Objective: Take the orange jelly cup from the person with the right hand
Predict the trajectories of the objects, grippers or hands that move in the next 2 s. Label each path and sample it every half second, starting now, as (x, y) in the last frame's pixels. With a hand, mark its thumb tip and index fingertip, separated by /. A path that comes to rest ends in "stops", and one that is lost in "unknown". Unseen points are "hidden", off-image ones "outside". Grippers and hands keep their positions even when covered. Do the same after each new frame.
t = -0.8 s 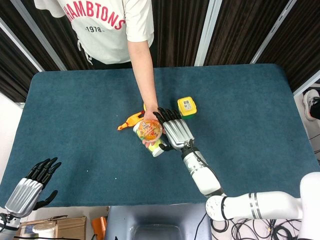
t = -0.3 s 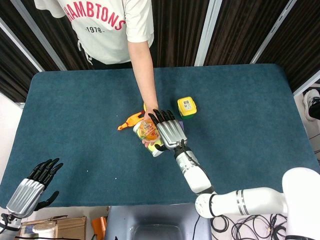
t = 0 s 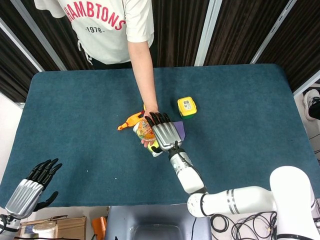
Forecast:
orange jelly cup: (149, 130) (150, 133) (183, 143) (213, 155) (215, 166)
right robot hand: (151, 148)/(145, 117) (150, 146)/(146, 119) (183, 157)/(179, 130) (214, 169)/(209, 144) (218, 181)/(212, 151)
person's hand: (165, 133)/(150, 145) (166, 131)/(151, 145) (173, 123)/(156, 137) (180, 112)/(163, 125) (178, 113)/(159, 127)

